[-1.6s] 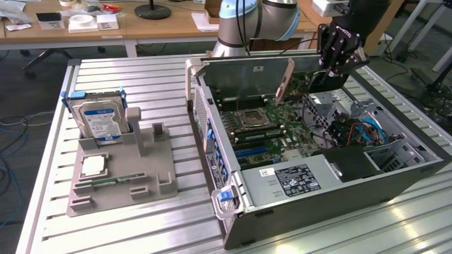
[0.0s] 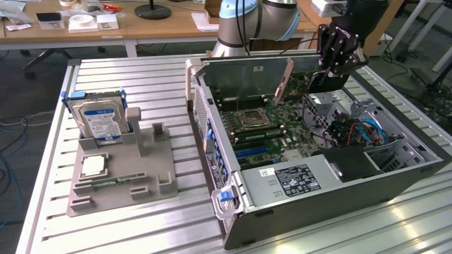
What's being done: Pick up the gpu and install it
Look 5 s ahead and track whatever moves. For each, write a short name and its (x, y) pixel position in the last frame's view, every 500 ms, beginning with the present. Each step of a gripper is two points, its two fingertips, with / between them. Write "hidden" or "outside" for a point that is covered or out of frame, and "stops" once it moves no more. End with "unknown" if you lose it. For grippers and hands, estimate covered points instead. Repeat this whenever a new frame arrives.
graphics card with metal bracket: (313, 82) (311, 82) (309, 83) (307, 84) (307, 84) (306, 84) (305, 86) (305, 87) (303, 88) (301, 90) (298, 92)
black two-finger gripper: (331, 78)/(328, 75) (329, 78)/(327, 75) (326, 79)/(324, 76) (323, 80)/(321, 77) (323, 80)/(321, 77) (323, 80)/(321, 77) (322, 81)/(320, 79) (321, 83)/(319, 80) (319, 84)/(317, 81) (317, 86)/(315, 83) (315, 88)/(313, 85)

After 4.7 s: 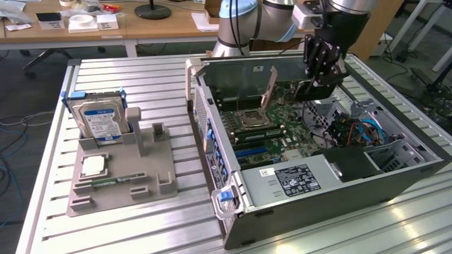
graphics card with metal bracket: (299, 91) (298, 92) (296, 93) (295, 95) (294, 95) (294, 96) (293, 97) (291, 98) stops
black two-finger gripper: (316, 87)/(314, 84) (314, 89)/(312, 86) (312, 90)/(310, 87) (311, 91)/(308, 88) (310, 92)/(308, 89) (309, 92)/(307, 90) (309, 93)/(307, 90) (307, 94)/(305, 91) stops

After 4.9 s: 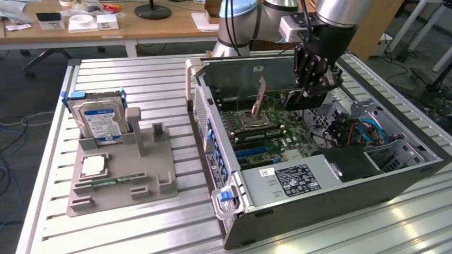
graphics card with metal bracket: (290, 100) (290, 100) (290, 100) (290, 100) (287, 102) (285, 104) (284, 106) stops
black two-finger gripper: (305, 97)/(303, 94) (305, 97)/(303, 94) (305, 97)/(303, 94) (305, 97)/(303, 94) (303, 98)/(301, 96) (300, 101)/(298, 98) (299, 104)/(296, 101) stops

